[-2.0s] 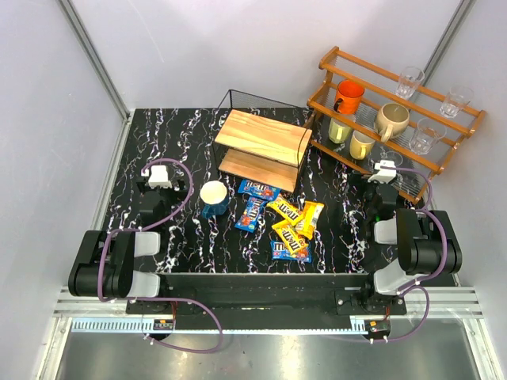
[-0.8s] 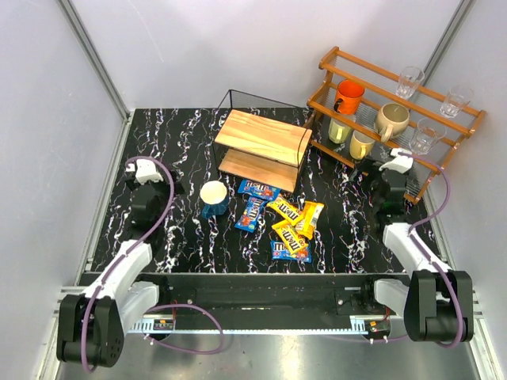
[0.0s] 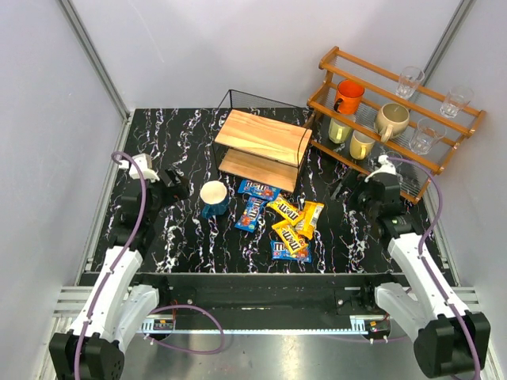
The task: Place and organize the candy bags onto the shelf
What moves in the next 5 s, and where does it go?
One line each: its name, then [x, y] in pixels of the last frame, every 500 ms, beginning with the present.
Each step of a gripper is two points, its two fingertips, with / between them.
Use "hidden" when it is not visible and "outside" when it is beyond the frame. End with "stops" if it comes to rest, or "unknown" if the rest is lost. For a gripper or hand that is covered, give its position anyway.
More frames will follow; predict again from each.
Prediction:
yellow M&M's bag: [289, 237] [289, 237] [289, 237] [288, 236] [288, 235] [288, 233] [274, 206] [253, 163] [246, 134] [242, 119] [242, 125]
left gripper: [171, 170]/[187, 194] [177, 173]/[192, 198] [177, 174]/[192, 199] [179, 177]/[191, 203] [180, 179]/[190, 207] [182, 181]/[189, 209] stops
right gripper: [332, 196]/[348, 174] [318, 228]/[329, 201] [303, 241]/[309, 215] [299, 238]/[302, 219] [297, 235]/[299, 226] [295, 231]/[297, 227] [282, 204]/[284, 200] [261, 162]/[262, 158] [250, 138]/[251, 134] [242, 129]/[244, 125] [241, 131]/[243, 128]

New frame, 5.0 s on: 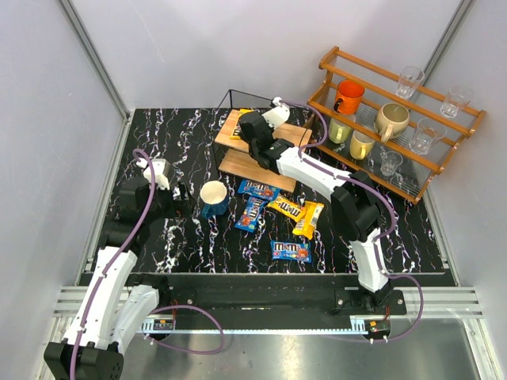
right gripper: [242, 131]/[243, 127] [240, 132]/[242, 128] [239, 135]/[242, 124] [245, 134]/[250, 115] [275, 182]/[277, 164] [290, 210]/[293, 191] [292, 213]/[295, 195] [293, 210]/[292, 197] [293, 210]/[289, 201] [294, 217]/[288, 206] [290, 223]/[284, 212]

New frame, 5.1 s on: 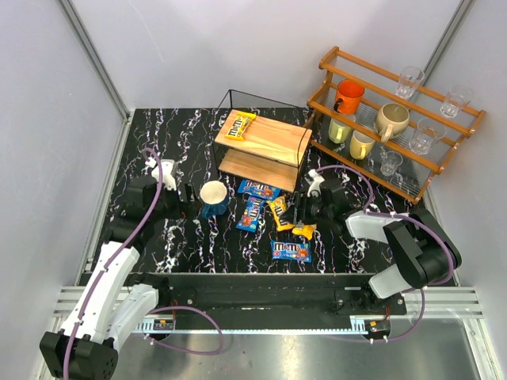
yellow M&M's bag: [280, 214] [278, 216] [278, 216] [278, 216] [278, 213] [272, 201] [262, 162] [258, 137] [261, 130] stops
right gripper: [289, 224]/[283, 212] [288, 225]/[281, 217] [288, 223]/[282, 216] [286, 221]/[281, 215] [283, 216]/[282, 213] [277, 204]/[276, 200] [268, 165]/[267, 162] [262, 141]/[262, 137] [264, 134]/[263, 130] stops

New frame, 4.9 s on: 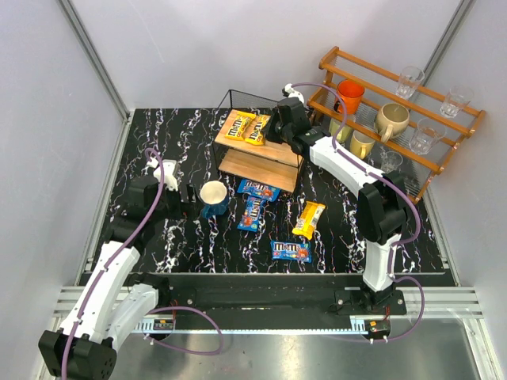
yellow M&M's bag: [309, 219] [309, 219] [309, 219] [309, 219] [309, 219] [309, 219] [308, 219] [308, 220] [313, 221] [314, 209] [314, 220]
right gripper: [263, 134]/[262, 130] [262, 133]/[261, 122] [266, 133]/[261, 119] [297, 174]/[287, 158] [319, 228]/[313, 215] [314, 234]/[309, 224] [312, 231]/[307, 224] [313, 230]/[308, 224] [316, 227]/[315, 223] [318, 215]/[317, 211] [320, 223]/[318, 220]

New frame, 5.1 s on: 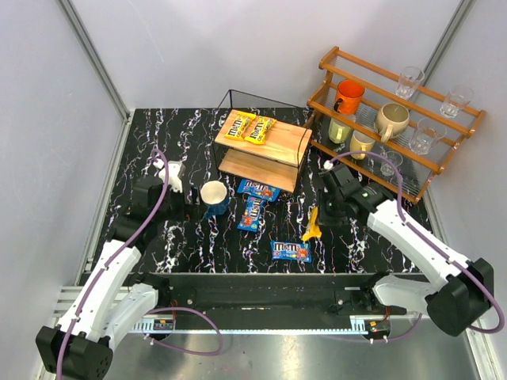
yellow M&M's bag: [314, 221] [307, 232] [300, 239] [293, 239] [286, 236] [284, 234] stops
right gripper: [320, 224]/[318, 221] [310, 229]/[307, 228] [301, 234]/[296, 233] [295, 234]/[280, 236] [287, 232]/[268, 234] [287, 234]/[272, 234] [290, 239]/[281, 234] [291, 241]/[283, 236] [289, 241]/[281, 237] [290, 233]/[283, 230] [299, 229]/[293, 226]

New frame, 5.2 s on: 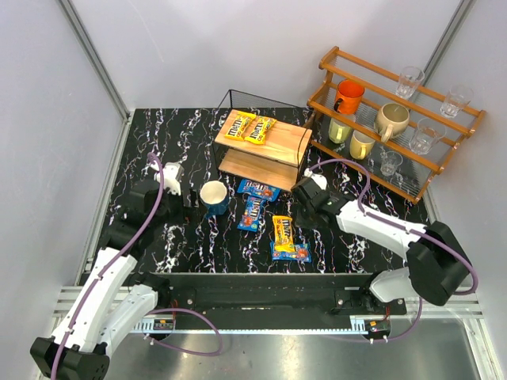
yellow M&M's bag: [283, 234] [283, 234] [282, 232] [280, 231] [280, 230] [283, 234] [285, 239] [284, 244] stops
blue M&M's bag: [291, 251] [291, 251] [291, 251] [291, 251] [291, 252] [291, 252] [295, 255] [298, 257] stops
right gripper: [303, 228]/[297, 225] [301, 231]/[295, 230] [292, 223]/[286, 221] [286, 221]/[280, 219] [281, 220]/[276, 218] [283, 226]/[278, 224] [284, 230]/[279, 228] [283, 235]/[277, 232] [290, 227]/[284, 224] [303, 236]/[296, 234] [303, 241]/[297, 239]

